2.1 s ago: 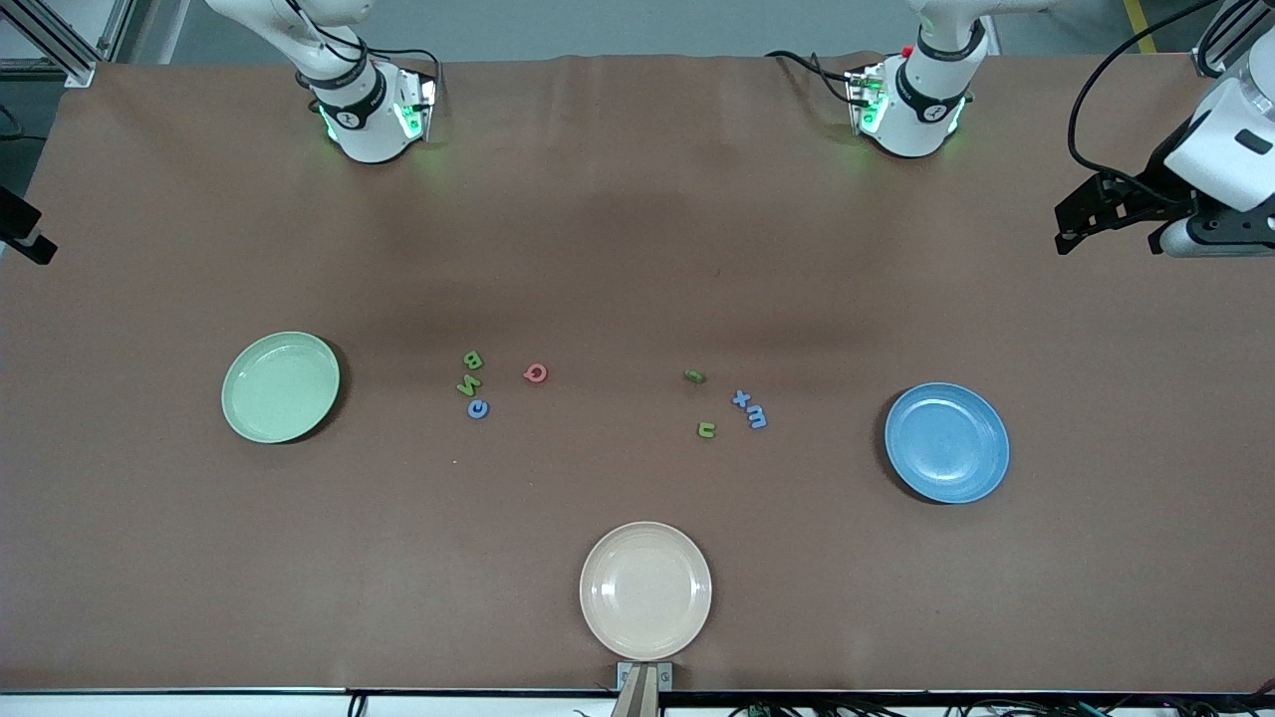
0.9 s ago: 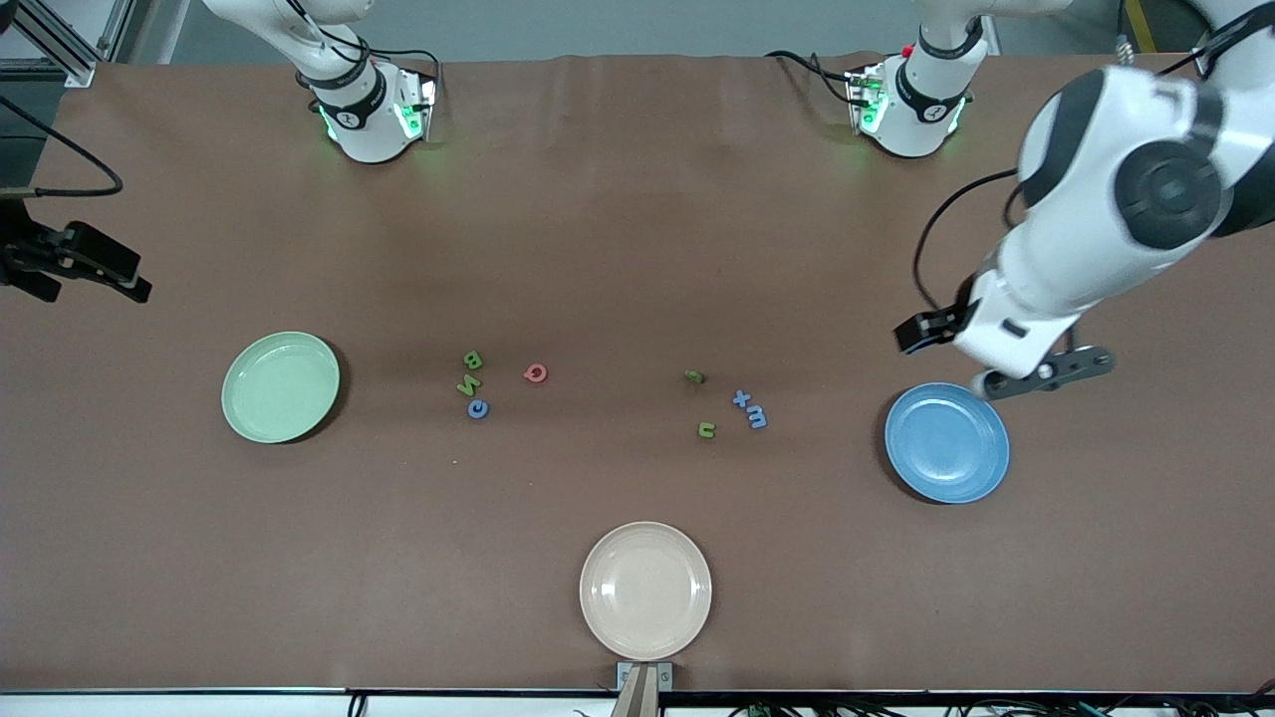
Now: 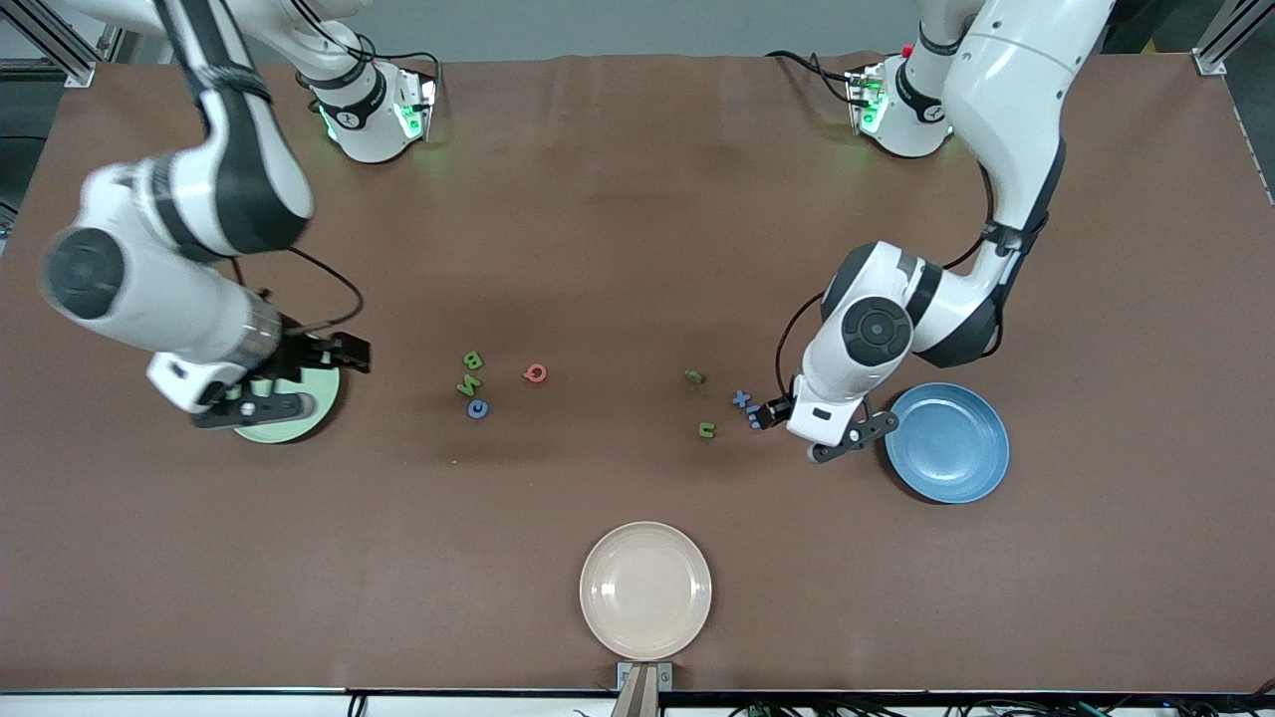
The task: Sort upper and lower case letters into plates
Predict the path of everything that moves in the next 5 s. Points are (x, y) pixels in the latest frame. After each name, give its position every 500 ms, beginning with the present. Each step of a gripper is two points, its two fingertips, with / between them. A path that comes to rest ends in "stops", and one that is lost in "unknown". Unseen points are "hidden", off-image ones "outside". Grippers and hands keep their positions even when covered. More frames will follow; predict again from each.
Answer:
blue letter m: (755, 416) hidden hidden hidden hidden hidden hidden (954, 442) stops
robot's left gripper: (772, 421)/(820, 399) (738, 423)/(779, 408) (744, 423)/(776, 412) (755, 423)/(768, 418) (813, 446)/(828, 441) (949, 445)/(966, 442) (949, 450)/(982, 441) (831, 439)/(880, 417) (746, 412)/(787, 382) (733, 415)/(762, 388) (739, 409)/(749, 399)
robot's right gripper: (302, 375)/(364, 366) (402, 396)/(457, 389) (456, 397)/(507, 387) (453, 416)/(503, 400) (457, 419)/(502, 401) (460, 416)/(498, 397) (470, 413)/(493, 402) (472, 412)/(490, 403) (372, 402)/(392, 391) (278, 382)/(297, 373) (250, 369)/(269, 361)

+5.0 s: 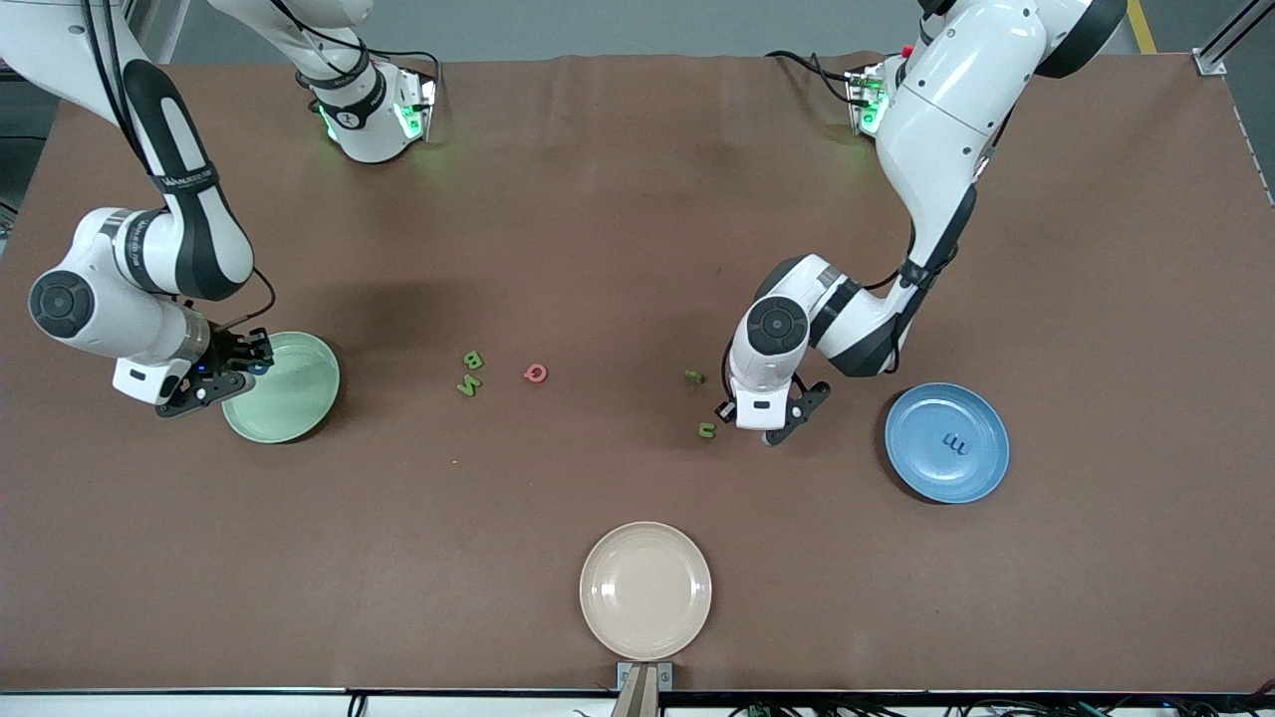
robot's left gripper: (739, 409)/(749, 399) (774, 435)/(786, 425) (898, 453)/(912, 445) (925, 449)/(948, 438) (853, 465)/(901, 438) (723, 435)/(768, 410) (691, 440)/(721, 413) (696, 438)/(716, 418) (701, 436)/(712, 425) (736, 455)/(750, 443) (822, 449)/(839, 439)
robot's right gripper: (250, 369)/(269, 361) (250, 376)/(270, 368) (237, 382)/(278, 366) (295, 383)/(348, 366) (434, 344)/(488, 340) (505, 342)/(556, 344) (515, 367)/(565, 365) (516, 371)/(563, 367) (522, 374)/(558, 370) stops

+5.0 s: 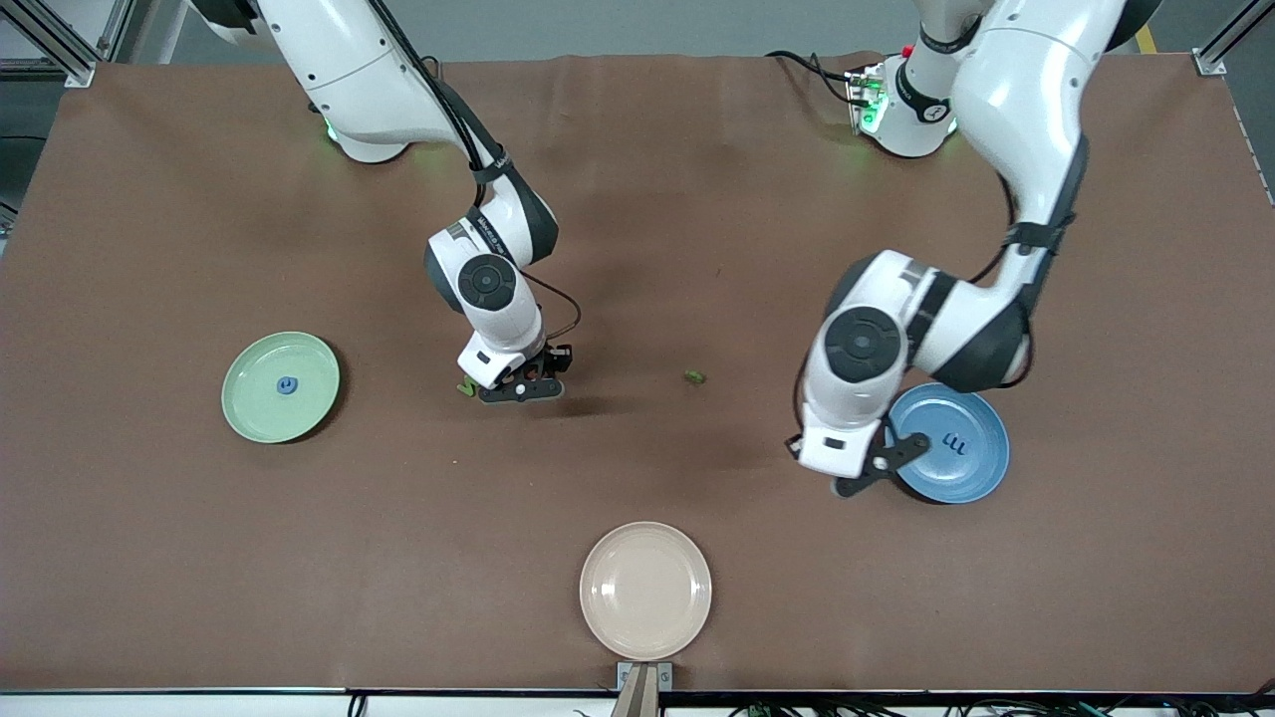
robot's left gripper: (824, 449)/(841, 439) (934, 441)/(952, 434) (953, 443)/(970, 436) (919, 452)/(958, 436) (789, 424)/(834, 395) (710, 383)/(742, 351) (694, 383)/(717, 356) (682, 381)/(699, 359) (690, 383)/(701, 367) (698, 396)/(701, 391) (763, 427)/(767, 422)
robot's right gripper: (528, 377)/(553, 375) (522, 380)/(545, 377) (397, 403)/(422, 396) (290, 400)/(314, 392) (267, 394)/(291, 388) (273, 400)/(297, 394) (272, 396)/(325, 385) (396, 372)/(449, 360) (428, 390)/(476, 369) (439, 394)/(486, 372) (448, 392)/(486, 373)

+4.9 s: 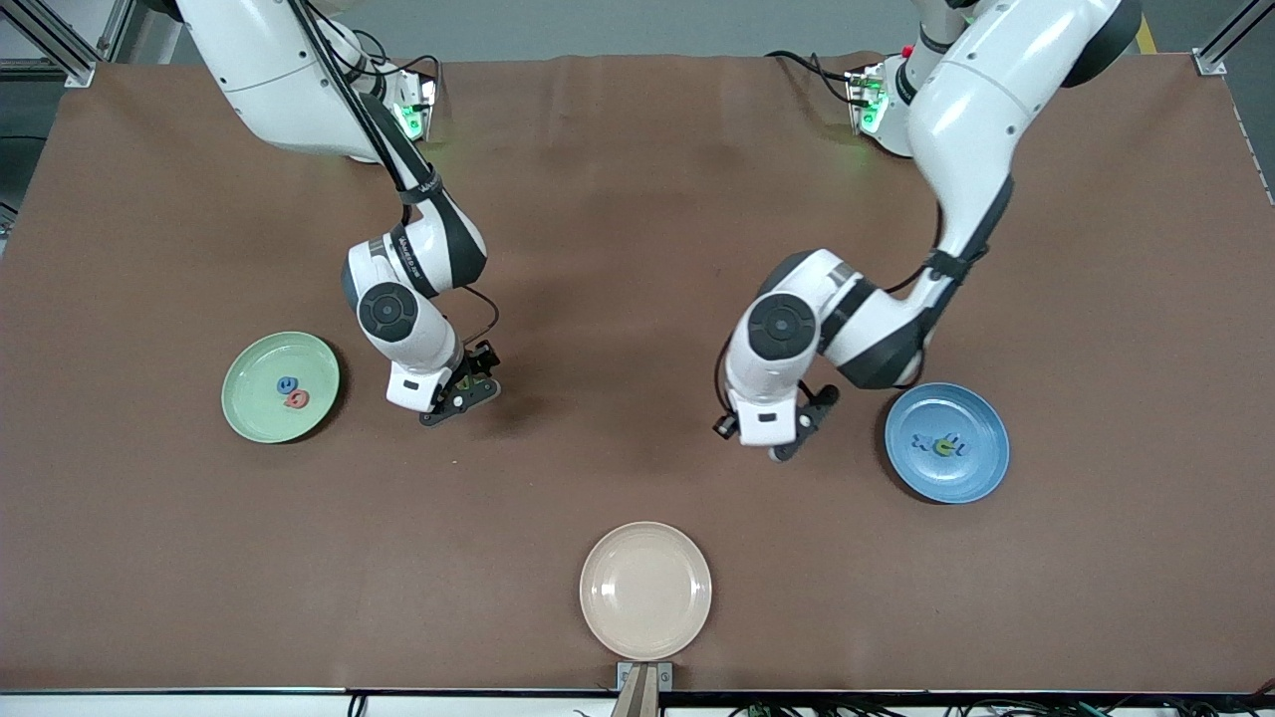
green letter N: hidden hidden hidden hidden hidden hidden hidden (391, 384) hidden (253, 380) (267, 386)
robot's left gripper: (737, 418)/(741, 414) (835, 439)/(840, 435) (913, 450)/(919, 447) (969, 452)/(976, 450) (958, 461)/(974, 455) (955, 475)/(1006, 455) (970, 468)/(1029, 447) (1027, 454)/(1097, 443) (1097, 422)/(1174, 413) (1099, 382)/(1182, 373) (1110, 287)/(1204, 277)
robot's right gripper: (446, 393)/(487, 372) (454, 390)/(482, 376) (460, 389)/(476, 380) (461, 389)/(476, 381) (458, 397)/(480, 386) (462, 402)/(484, 390) (464, 402)/(481, 393) (364, 390)/(382, 380) (268, 386)/(286, 377) (250, 383)/(268, 377) (258, 386)/(275, 380)

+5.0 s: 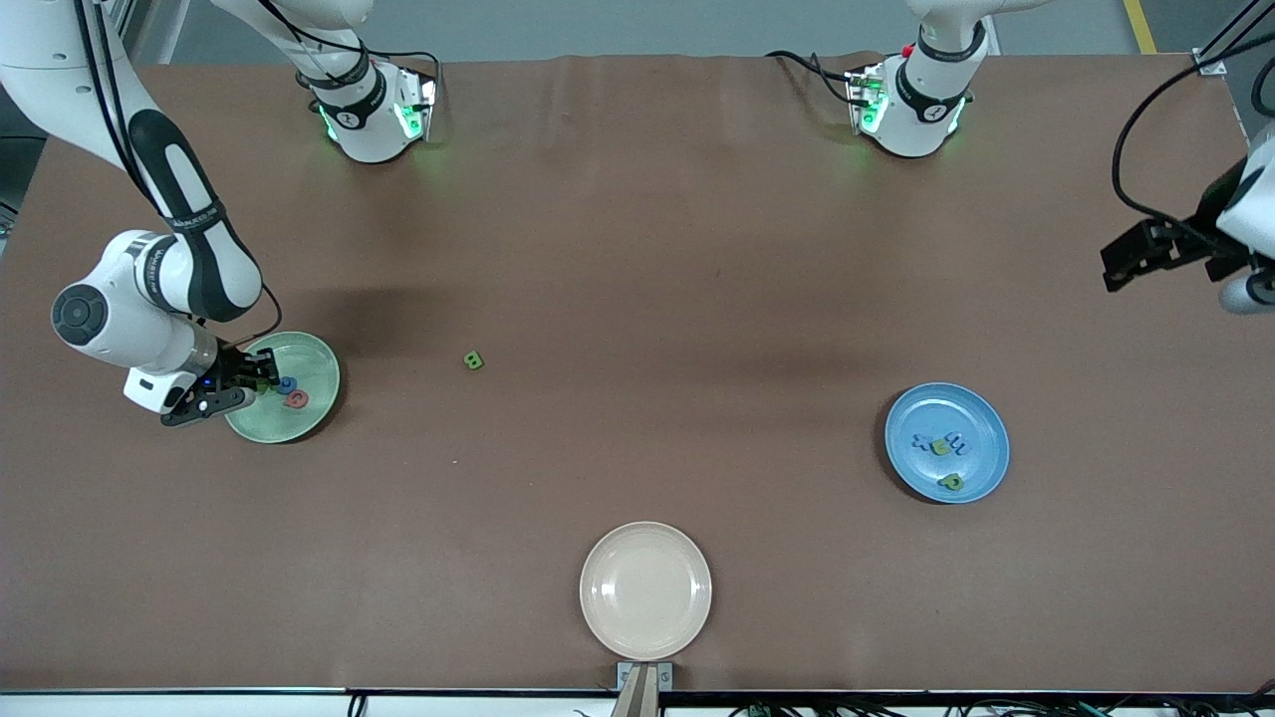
robot's left gripper: (1110, 285)/(1203, 275) (1111, 258)/(1202, 248) (1111, 250)/(1202, 242) (1106, 250)/(1196, 242) (1106, 252)/(1196, 244) (1113, 259)/(1203, 251) (1121, 256)/(1213, 248) (1120, 257)/(1213, 249) (1116, 257)/(1208, 250) (1112, 255)/(1205, 249) (1090, 254)/(1183, 252)
robot's right gripper: (258, 386)/(275, 380) (238, 387)/(280, 373) (343, 354)/(398, 358) (390, 352)/(436, 376) (445, 350)/(486, 377) (451, 346)/(492, 373) (455, 348)/(489, 371) (465, 356)/(485, 370) (468, 359)/(484, 369) (464, 358)/(480, 369) (376, 373)/(396, 379)

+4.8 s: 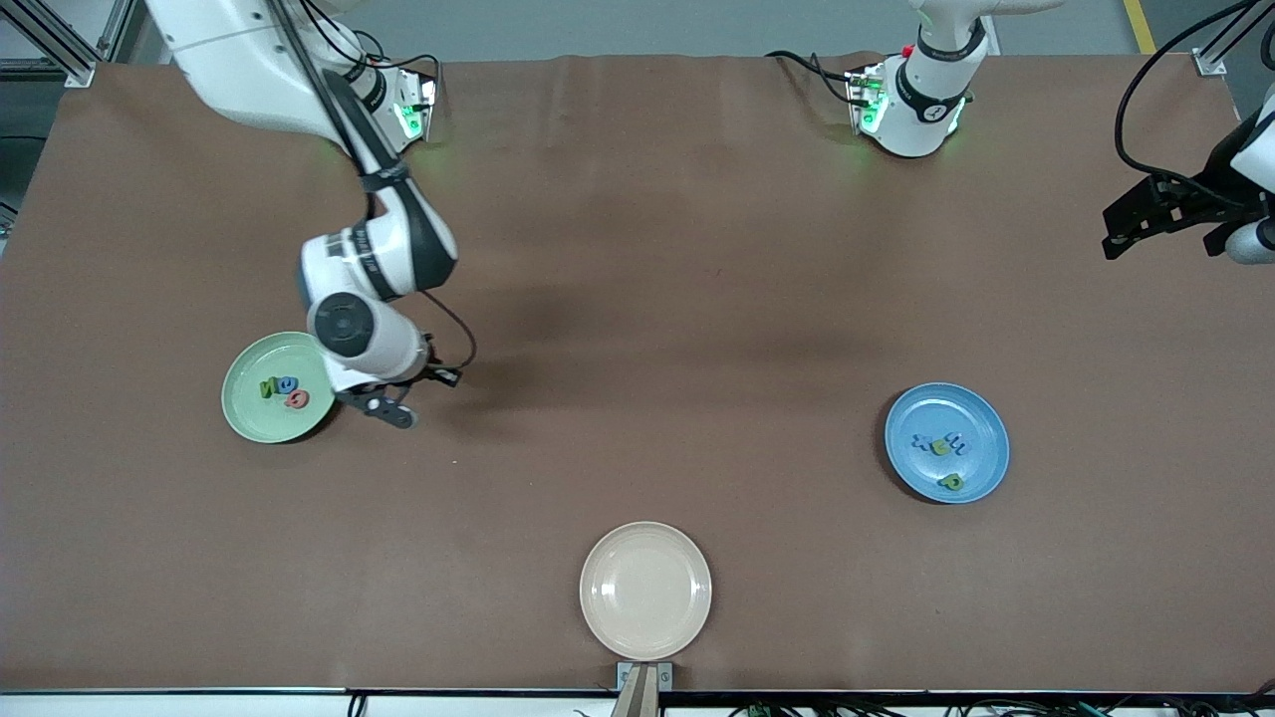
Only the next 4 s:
robot's left gripper: (1107, 254)/(1200, 251) (1081, 255)/(1172, 254) stops
robot's right gripper: (422, 367)/(441, 375) (322, 379)/(343, 380) (294, 369)/(314, 366) (298, 364)/(316, 357) (302, 368)/(322, 361) (267, 378)/(315, 362) (172, 319)/(233, 311) (94, 278)/(167, 273) (71, 286)/(157, 281)

